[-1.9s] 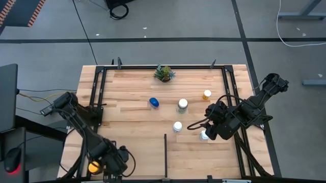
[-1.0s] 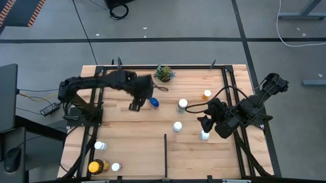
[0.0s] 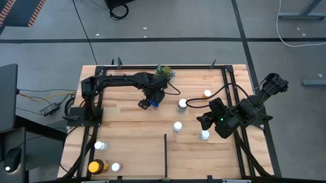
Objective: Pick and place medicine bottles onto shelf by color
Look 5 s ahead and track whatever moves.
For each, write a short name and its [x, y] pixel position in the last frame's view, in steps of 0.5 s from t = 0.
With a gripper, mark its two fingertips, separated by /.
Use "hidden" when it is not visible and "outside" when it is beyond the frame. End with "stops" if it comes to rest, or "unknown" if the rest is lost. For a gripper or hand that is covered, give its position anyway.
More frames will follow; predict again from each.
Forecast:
blue-capped bottle: [154, 103] [150, 104] [146, 106] hidden hidden hidden hidden hidden hidden hidden [116, 149]
robot's left gripper: [156, 97]/[150, 105] [155, 100]/[151, 107] [148, 106]/[146, 111] [140, 117]/[140, 124] [129, 135]/[131, 142] [120, 146]/[121, 153] [117, 143]/[117, 151] [116, 145]/[116, 153] [116, 144]/[117, 153] [113, 144]/[114, 154] [127, 131]/[127, 141]

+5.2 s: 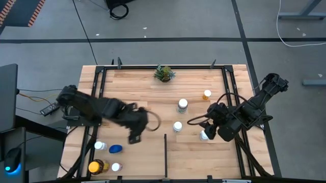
dark bottle with white cap: [182, 106] [182, 106] [182, 106] hidden hidden hidden hidden hidden hidden [138, 142] [137, 155]
robot's left gripper: [141, 122]/[142, 131] [168, 103]/[171, 112] [179, 93]/[181, 102] [183, 95]/[186, 106] [182, 99]/[184, 110] [183, 101]/[185, 109] [175, 99]/[177, 106] [162, 105]/[165, 113] [145, 124]/[149, 132] [138, 135]/[143, 143] [137, 150]/[139, 160]

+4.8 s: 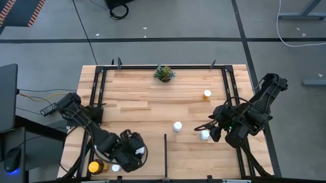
dark bottle with white cap: [139, 150] [133, 161] [134, 164] [133, 164] [133, 164] [132, 164] hidden [132, 164] stops
robot's left gripper: [139, 145]/[143, 154] [134, 154]/[135, 165] [137, 157]/[138, 168] [135, 157]/[136, 169] [134, 158]/[134, 170] [134, 157]/[135, 172] [142, 144]/[143, 160] [170, 113]/[173, 126] [176, 115]/[179, 127] [178, 118]/[180, 130] [178, 118]/[180, 129]
robot's right gripper: [204, 125]/[209, 117] [204, 126]/[209, 118] [204, 126]/[209, 118] [204, 126]/[209, 118] [204, 126]/[209, 118] [204, 126]/[209, 118] [204, 125]/[209, 117] [203, 123]/[209, 117] [204, 123]/[211, 120] [206, 127]/[213, 124] [206, 127]/[214, 123]

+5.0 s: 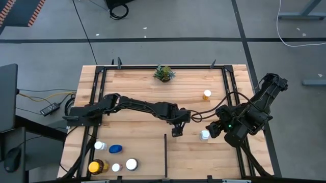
robot's left gripper: [178, 118]/[180, 129] [176, 117]/[177, 124] [172, 106]/[173, 113] [156, 114]/[157, 122] [140, 135]/[143, 142] [137, 142]/[141, 149] [136, 142]/[141, 150] [134, 144]/[139, 153] [136, 137]/[140, 148] [144, 127]/[147, 138] [146, 119]/[146, 130]
robot's right gripper: [206, 127]/[214, 123] [207, 127]/[214, 123] [206, 126]/[213, 121] [206, 123]/[213, 117] [205, 121]/[211, 114] [205, 121]/[211, 114] [206, 122]/[211, 114] [205, 121]/[211, 114] [204, 122]/[210, 115] [204, 133]/[211, 127] [204, 137]/[212, 135]

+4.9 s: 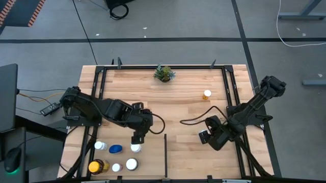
robot's left gripper: [146, 120]/[147, 131] [140, 114]/[140, 125] [132, 112]/[133, 121] stops
robot's right gripper: [204, 137]/[212, 134] [202, 134]/[210, 133] [202, 135]/[210, 134] [203, 135]/[208, 134] [203, 134]/[206, 133] [201, 135]/[211, 133] [202, 133]/[212, 130] [202, 134]/[212, 131] [203, 134]/[211, 132] [203, 134]/[209, 132] [189, 119]/[194, 117]

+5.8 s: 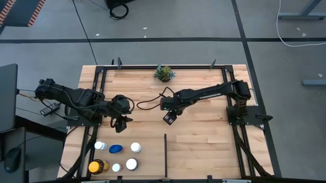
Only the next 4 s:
robot's left gripper: [131, 113]/[133, 120] [131, 113]/[133, 120] [134, 111]/[136, 118] [149, 99]/[151, 106] [167, 95]/[169, 103] [179, 100]/[180, 109] [178, 106]/[176, 116] [176, 110]/[171, 119] [176, 112]/[172, 120]
robot's right gripper: [172, 117]/[175, 113] [172, 118]/[176, 114] [173, 111]/[181, 104] [191, 101]/[200, 96] [205, 100]/[214, 97] [206, 95]/[214, 92] [204, 97]/[212, 94] [202, 105]/[210, 102] [202, 110]/[210, 106]

